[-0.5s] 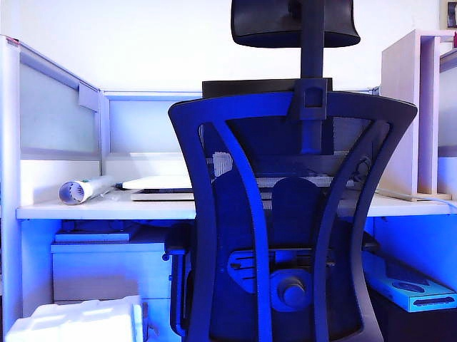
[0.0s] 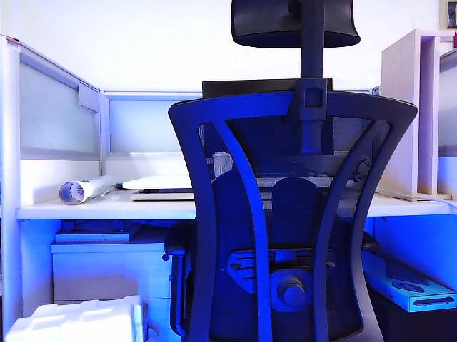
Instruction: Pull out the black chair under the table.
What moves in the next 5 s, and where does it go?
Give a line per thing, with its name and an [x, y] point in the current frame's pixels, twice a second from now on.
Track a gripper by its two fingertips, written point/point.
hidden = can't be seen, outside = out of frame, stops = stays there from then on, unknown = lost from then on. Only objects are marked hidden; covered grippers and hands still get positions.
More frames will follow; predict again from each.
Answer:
black mesh office chair: [286, 199] [286, 199] [286, 199] [286, 199] [286, 199] [286, 199] [286, 199] [287, 199] [293, 201] [304, 204] [319, 209]
black robot gripper: outside outside outside outside outside [343, 18]/[349, 6] [326, 50]/[291, 37] [327, 51]/[296, 45] [334, 43]/[301, 39] [348, 25]/[312, 24] [364, 14]/[325, 12]

